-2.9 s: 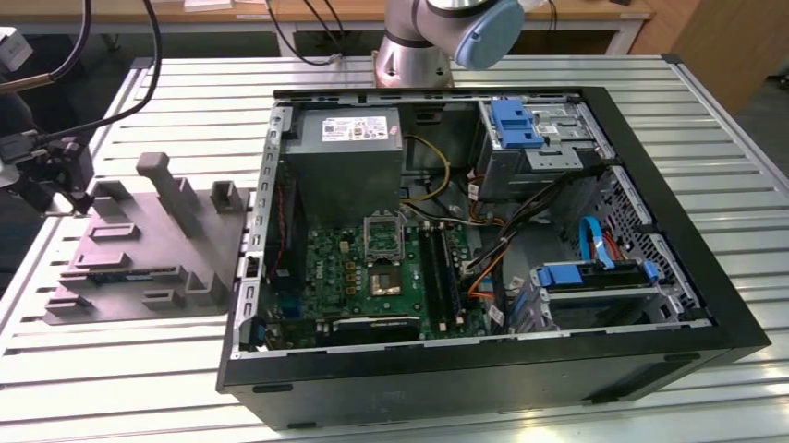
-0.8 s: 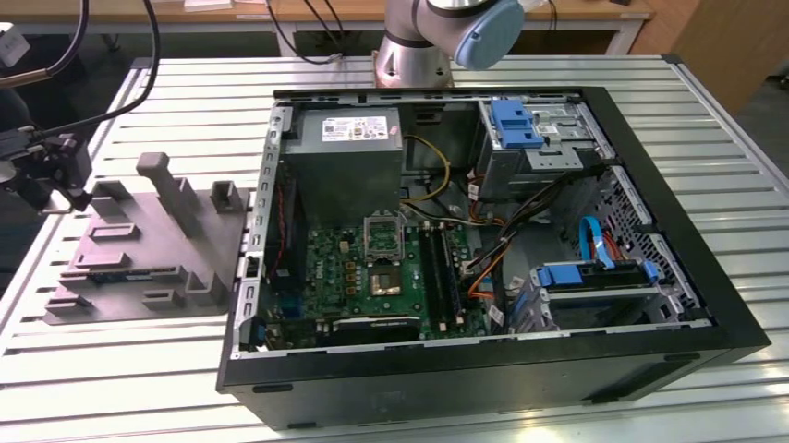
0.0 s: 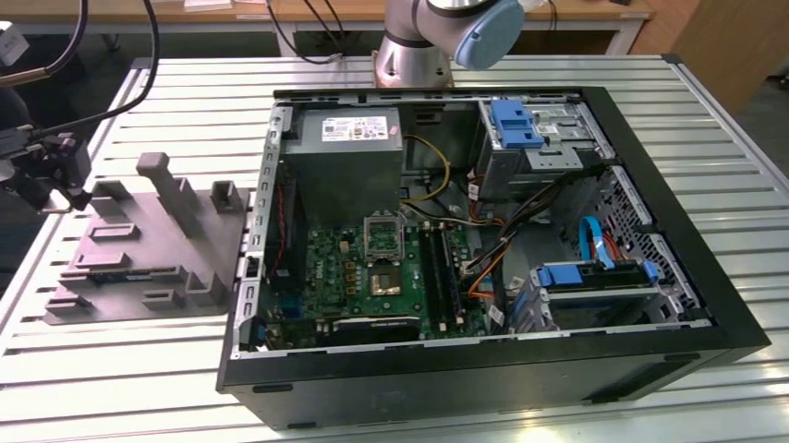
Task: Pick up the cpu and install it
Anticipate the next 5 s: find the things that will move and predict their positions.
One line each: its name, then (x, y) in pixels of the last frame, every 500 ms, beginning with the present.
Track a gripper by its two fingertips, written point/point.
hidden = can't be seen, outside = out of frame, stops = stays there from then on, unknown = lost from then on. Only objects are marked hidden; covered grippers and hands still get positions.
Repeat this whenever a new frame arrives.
cpu chip: (55, 210) (52, 207) (49, 204) (46, 201) (42, 197) (39, 194) (35, 190) (33, 189) stops
gripper: (88, 212)/(55, 213) (87, 211)/(54, 212) (83, 208)/(50, 208) (83, 207)/(49, 208) (83, 207)/(49, 207) (70, 194)/(35, 194) (69, 193)/(34, 193) (69, 193)/(34, 193) (68, 192)/(33, 193) (65, 189)/(29, 189) (64, 188)/(29, 188)

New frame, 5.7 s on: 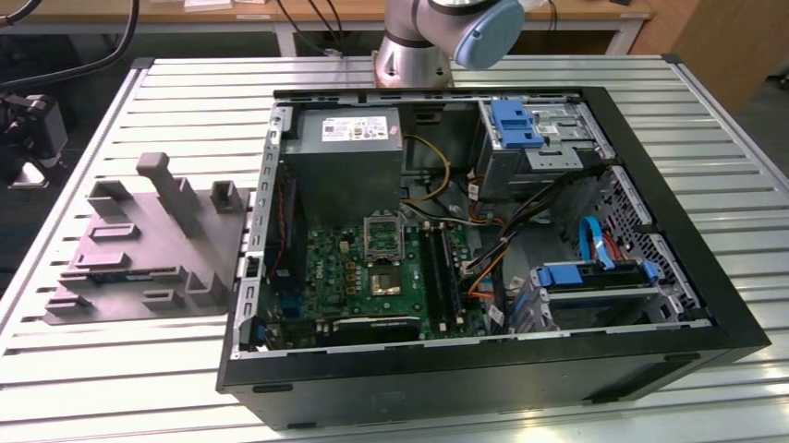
cpu chip: (27, 186) (26, 185) (24, 183) (22, 182) (21, 180) (20, 179) (18, 178) (16, 176) (15, 174) stops
gripper: (64, 187)/(28, 188) (62, 187)/(27, 187) (62, 187)/(26, 187) (59, 183)/(23, 184) (58, 182)/(22, 183) (58, 182)/(21, 182) (57, 181)/(20, 181) (55, 180)/(19, 180) (54, 178)/(17, 178) stops

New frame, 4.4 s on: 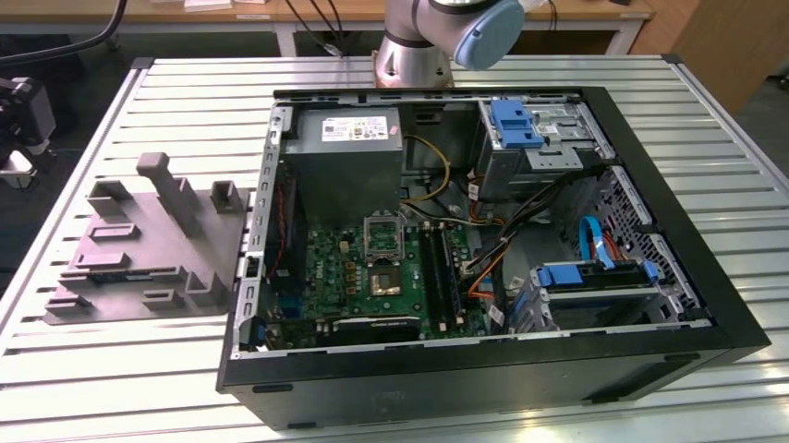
cpu chip: (14, 172) (12, 171) (11, 169) (10, 167) (8, 166) (7, 165) (6, 164) (5, 162) stops
gripper: (53, 177)/(16, 177) (51, 175)/(14, 176) (50, 174)/(12, 174) (47, 171)/(9, 171) (46, 169)/(8, 170) (45, 168)/(7, 169) stops

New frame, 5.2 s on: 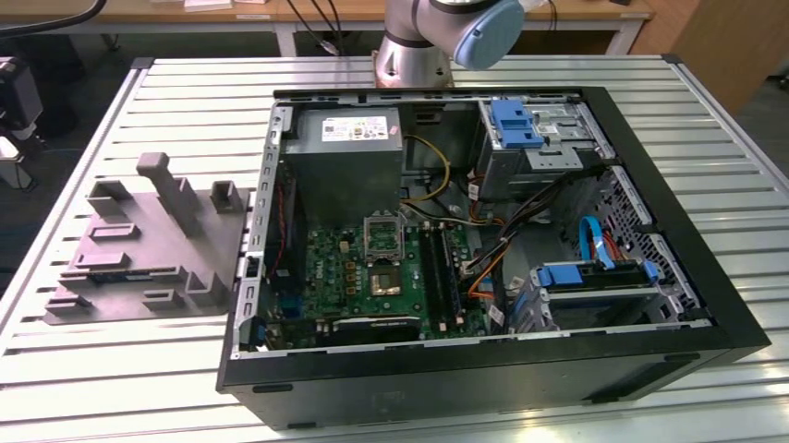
gripper: (40, 163)/(1, 164) (38, 161)/outside (35, 158)/outside (31, 154)/outside (28, 150)/outside (24, 146)/outside (20, 142)/outside (20, 142)/outside (21, 142)/outside stops

